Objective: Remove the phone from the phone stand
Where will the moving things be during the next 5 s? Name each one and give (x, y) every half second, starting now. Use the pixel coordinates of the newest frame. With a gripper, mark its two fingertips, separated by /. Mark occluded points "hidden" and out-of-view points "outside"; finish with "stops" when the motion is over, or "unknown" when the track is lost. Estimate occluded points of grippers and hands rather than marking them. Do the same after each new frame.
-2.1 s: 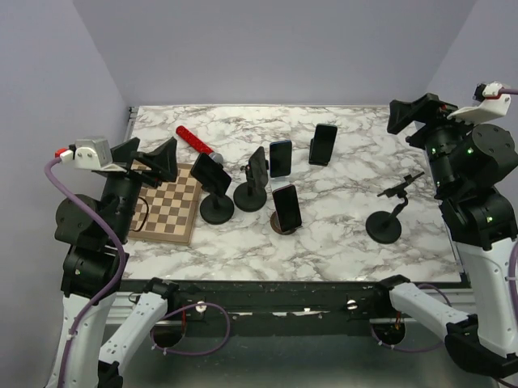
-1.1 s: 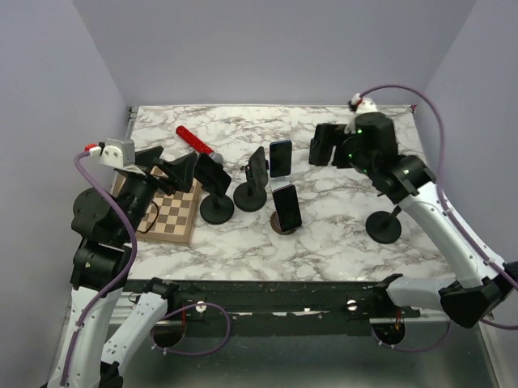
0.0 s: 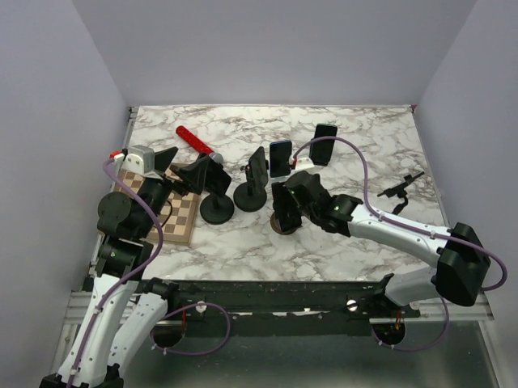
black phone with silver edge: (287, 208) (287, 208) (288, 205) (296, 199) (311, 198) (301, 211) (278, 230) (253, 248) (245, 254) (238, 256) (237, 256)
robot's left gripper: (178, 147)/(207, 155) (176, 146)/(206, 154) (177, 146)/(206, 154) (176, 146)/(206, 154) (176, 146)/(205, 153) (174, 146)/(204, 153) (172, 146)/(202, 151) (169, 147)/(199, 152) (169, 148)/(199, 152) (167, 149)/(197, 152) (164, 150)/(194, 152)
robot's right gripper: (274, 204)/(300, 198) (273, 205)/(297, 199) (275, 204)/(296, 199) (281, 194)/(303, 190) (300, 190)/(324, 187) (302, 195)/(326, 193) (270, 220)/(291, 217) (239, 239)/(260, 241) (235, 244)/(256, 248) (227, 245)/(248, 250) (227, 245)/(248, 249)

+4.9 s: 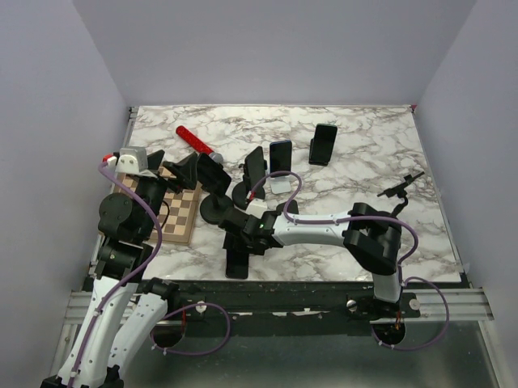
blue-edged phone: (280, 158) (280, 158) (280, 158) (280, 158) (280, 158) (280, 158) (280, 158) (280, 158) (281, 156) (288, 151) (294, 172)
robot's right gripper: (227, 245)/(248, 249) (226, 244)/(248, 248) (223, 244)/(248, 246) (239, 228)/(264, 219) (265, 162)/(290, 157) (273, 143)/(300, 145) (269, 148)/(295, 148) (270, 148)/(291, 148) (271, 149)/(293, 147) (278, 135)/(301, 135) (286, 160)/(308, 157)

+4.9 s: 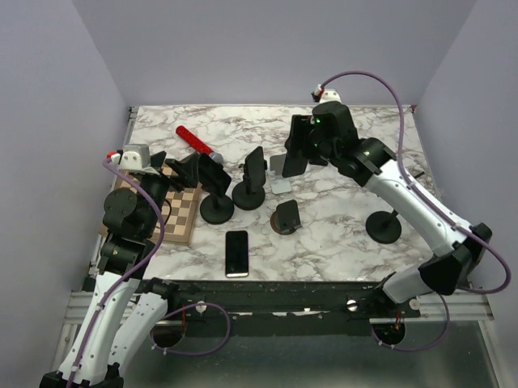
blue-edged phone: (297, 157) (280, 232) (273, 260) (272, 257) (268, 241) (267, 246) (265, 248) (264, 249) (258, 252) stops
robot's right gripper: (287, 144)/(311, 143) (268, 225)/(287, 220) (260, 247)/(280, 245) (259, 239)/(279, 239) (256, 223)/(276, 226) (253, 230)/(273, 232) (250, 231)/(274, 233) (248, 235)/(273, 236) (246, 244)/(270, 245) (262, 208)/(291, 206) (312, 152)/(340, 157)

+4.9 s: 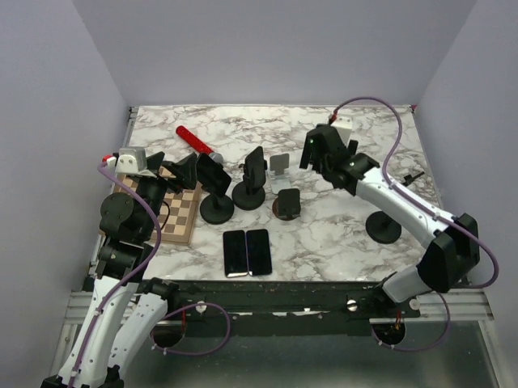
dark teal-edged phone: (323, 144) (323, 144) (323, 144) (324, 144) (324, 144) (324, 144) (325, 142) (326, 141) (329, 157) (328, 205) (306, 242)
robot's right gripper: (309, 158)/(337, 163) (311, 138)/(335, 143) (312, 134)/(336, 138) (317, 132)/(340, 137) (316, 131)/(339, 134) (317, 133)/(337, 134) (317, 133)/(337, 134) (320, 125)/(341, 128) (321, 130)/(343, 133) (317, 194)/(338, 196) (297, 228)/(318, 229)

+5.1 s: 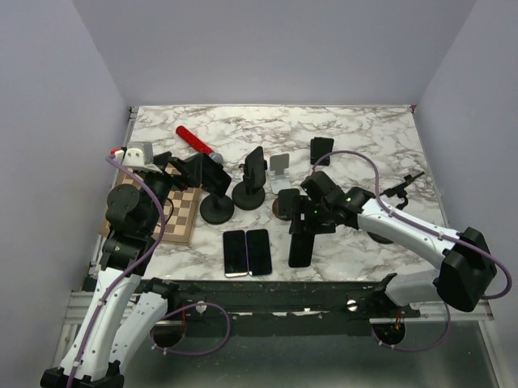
dark teal-edged phone: (302, 245) (290, 255) (289, 252) (286, 250) (285, 249) (284, 249) (284, 249) (280, 251) stops
robot's left gripper: (172, 151)/(200, 152) (171, 151)/(200, 153) (171, 151)/(200, 153) (171, 151)/(199, 152) (170, 151)/(199, 152) (170, 151)/(199, 152) (170, 151)/(199, 152) (170, 151)/(199, 152) (171, 151)/(200, 152) (175, 151)/(203, 153) (184, 152)/(211, 156)
robot's right gripper: (291, 231)/(312, 232) (278, 238)/(299, 240) (277, 236)/(298, 238) (273, 233)/(294, 234) (272, 234)/(293, 234) (268, 233)/(293, 233) (274, 240)/(297, 241) (267, 243)/(289, 244) (268, 216)/(293, 210) (251, 164)/(274, 156) (240, 171)/(259, 157)

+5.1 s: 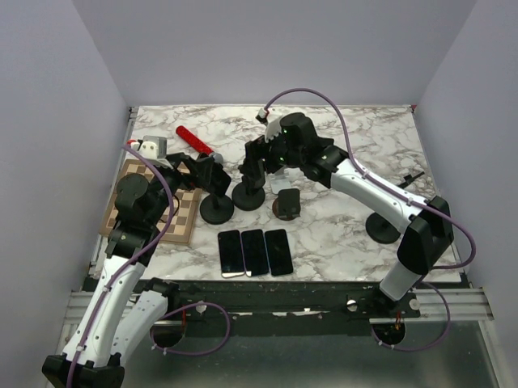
robot's left gripper: (185, 153)/(212, 156) (191, 154)/(217, 159) (192, 154)/(218, 159) (193, 154)/(219, 160) (209, 157)/(226, 162) (230, 169)/(244, 174) (239, 171)/(256, 178) (245, 170)/(257, 175) (248, 171)/(254, 174) (251, 175)/(257, 178) (255, 177)/(260, 180)
robot's right gripper: (240, 171)/(259, 157) (240, 167)/(260, 156) (240, 167)/(261, 156) (243, 170)/(263, 159) (245, 167)/(265, 158) (245, 161)/(264, 153) (245, 161)/(264, 154) (244, 162)/(263, 154) (244, 161)/(262, 154) (249, 162)/(267, 154) (252, 166)/(264, 153)

